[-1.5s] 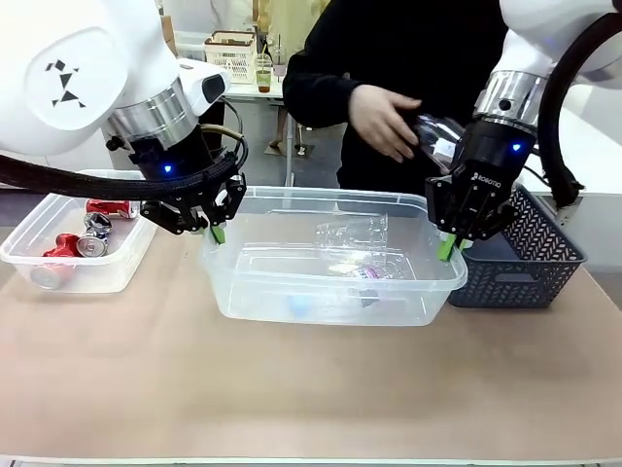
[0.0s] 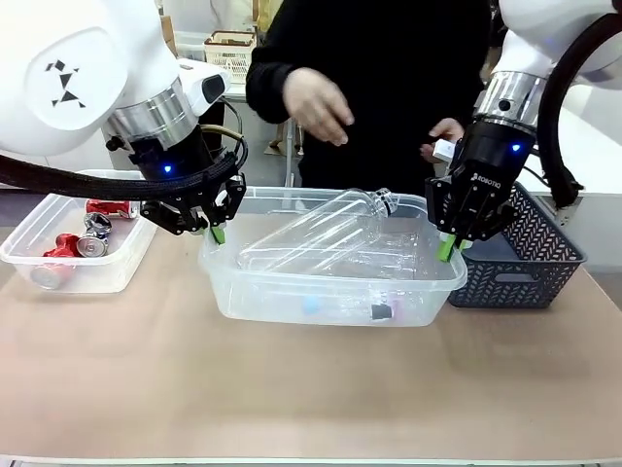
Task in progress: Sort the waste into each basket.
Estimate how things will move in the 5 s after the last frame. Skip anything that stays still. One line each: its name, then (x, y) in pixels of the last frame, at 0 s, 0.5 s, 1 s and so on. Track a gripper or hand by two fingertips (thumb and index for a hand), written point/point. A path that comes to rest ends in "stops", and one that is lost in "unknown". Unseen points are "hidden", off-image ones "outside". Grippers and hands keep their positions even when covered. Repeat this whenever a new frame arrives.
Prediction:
clear plastic bin: (332, 256) (332, 256) (332, 254) (327, 244) (313, 224) (314, 218) (315, 217) stops
large clear plastic bottle: (316, 234) (321, 246) (309, 249) (307, 239) (295, 220) (295, 213) (295, 213) (301, 207) stops
small bottle with blue cap: (358, 301) (358, 298) (357, 296) (353, 284) (338, 256) (339, 249) (340, 249) stops
crumpled clear plastic piece: (383, 255) (380, 248) (380, 248) (375, 240) (357, 217) (357, 208) (358, 208) (363, 204) stops
hand on the left: (352, 121)/(346, 141) (255, 141)/(276, 168) (232, 143)/(260, 207) (237, 145)/(258, 208) (239, 158)/(253, 206) (246, 161)/(256, 206) (247, 161)/(257, 207) (247, 162)/(260, 204) (251, 166)/(265, 206) stops
hand on the right: (430, 134)/(422, 147) (377, 133)/(374, 151) (404, 153)/(396, 209) (400, 156)/(394, 209) (382, 162)/(384, 203) (380, 160)/(386, 201) (381, 159)/(387, 201) (390, 161)/(384, 204) (388, 165)/(384, 207) stops
robot's left gripper: (221, 239)/(216, 240) (221, 239)/(216, 240) (221, 239)/(216, 240) (222, 232)/(218, 233) (226, 215)/(223, 216) (226, 216)/(222, 217) (225, 216)/(222, 217) (248, 202)/(215, 211) (262, 174)/(224, 186) (269, 166)/(224, 183) (269, 166)/(224, 183)
robot's right gripper: (446, 263)/(440, 261) (446, 263)/(440, 261) (446, 263)/(440, 261) (436, 249)/(430, 247) (398, 220)/(394, 219) (404, 213)/(400, 211) (404, 213)/(399, 212) (409, 208)/(388, 200) (421, 180)/(384, 157) stops

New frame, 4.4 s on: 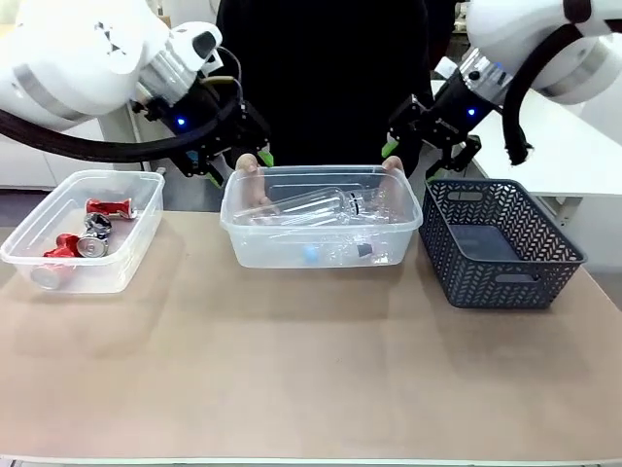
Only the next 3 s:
clear plastic bin: (321, 216) (319, 216) (319, 216) (271, 214) (223, 211) (198, 234) (198, 234)
large clear plastic bottle: (302, 209) (300, 209) (301, 209) (265, 204) (228, 199) (202, 225) (202, 225)
small bottle with blue cap: (346, 246) (344, 246) (345, 246) (271, 238) (197, 231) (175, 256) (175, 256)
crumpled clear plastic piece: (365, 207) (363, 207) (364, 207) (299, 215) (233, 223) (213, 247) (213, 247)
hand on the left: (252, 166)/(266, 207) (250, 167)/(264, 207) (250, 167)/(265, 207) (242, 160)/(244, 187) (233, 153)/(223, 167) (210, 171)/(215, 189) outside
hand on the right: (386, 165)/(384, 208) (384, 165)/(382, 208) (383, 165)/(382, 208) (326, 182)/(328, 227) (269, 198)/(273, 245) (329, 176)/(324, 187) (388, 208)/(393, 219)
robot's left gripper: (271, 164)/(225, 182) (269, 166)/(223, 183) (275, 133)/(229, 155) (134, 64)/(137, 134) (141, 70)/(142, 139) (136, 67)/(137, 136) (136, 67)/(137, 137)
robot's right gripper: (424, 179)/(385, 155) (425, 180)/(385, 155) (470, 155)/(439, 106) (614, 122)/outside (609, 127)/outside stops

